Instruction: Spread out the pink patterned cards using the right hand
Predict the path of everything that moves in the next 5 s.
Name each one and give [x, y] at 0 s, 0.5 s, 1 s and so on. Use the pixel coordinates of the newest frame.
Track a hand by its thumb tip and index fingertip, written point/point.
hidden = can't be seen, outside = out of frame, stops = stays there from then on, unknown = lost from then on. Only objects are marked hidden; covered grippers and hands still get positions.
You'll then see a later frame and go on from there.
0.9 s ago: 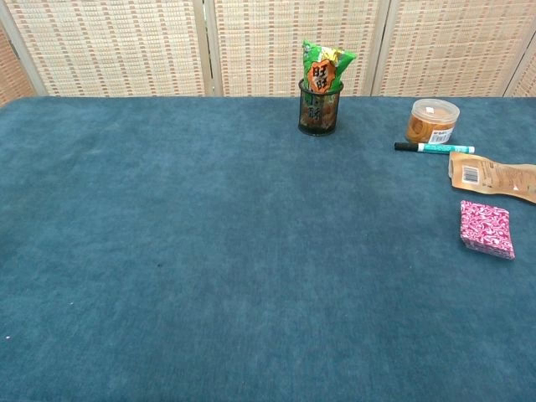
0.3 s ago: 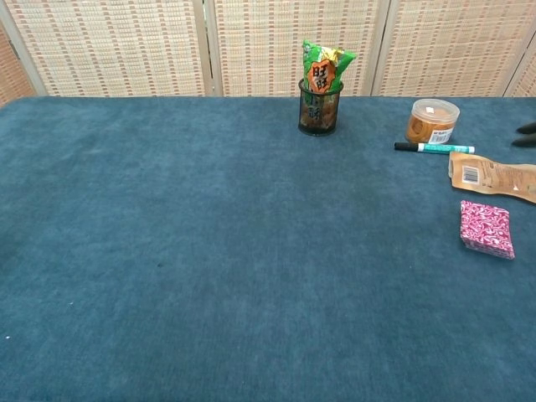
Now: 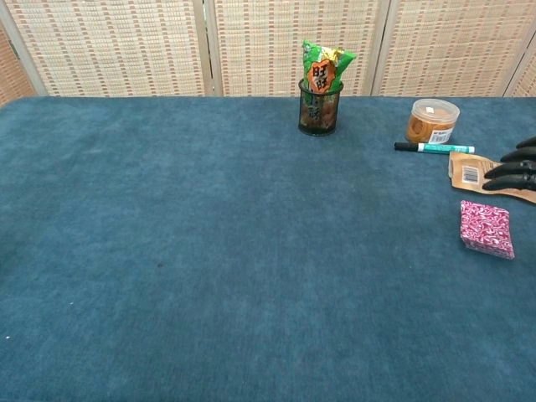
pink patterned card stack: [486, 226] [486, 226] [486, 226] [486, 226] [487, 226] [486, 224] [469, 219] [424, 229] [396, 241] stops
right robot hand: [534, 225]/[482, 187] [534, 241]/[459, 213] [513, 243]/[444, 216] [510, 240]/[449, 217] [510, 239]/[453, 218] [508, 238]/[457, 216] [491, 231]/[440, 210] [445, 239]/[397, 218] [430, 241]/[362, 208] [494, 219]/[407, 178] [534, 244]/[445, 207]

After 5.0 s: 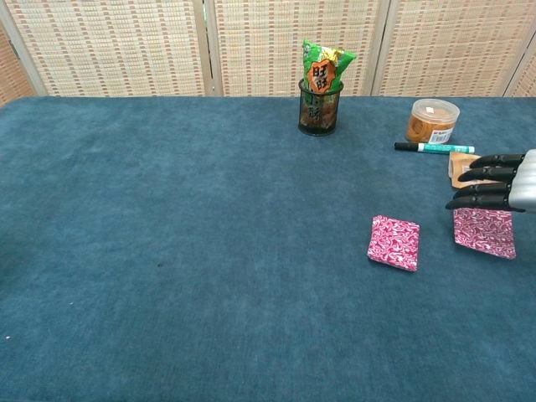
pink patterned card stack: [484, 230] [483, 230] [480, 229] [479, 229] [482, 229] [489, 230] [486, 228] [484, 225] [490, 274] [497, 305] [487, 309]
right robot hand: [534, 244]/[445, 207] [514, 246]/[437, 217] [512, 246]/[439, 221] [511, 245]/[439, 219] [511, 245]/[448, 221] [513, 244]/[458, 222] [509, 242]/[456, 220] [506, 237]/[454, 217] [511, 283]/[453, 263] [523, 316]/[458, 296] [533, 289]/[448, 256]

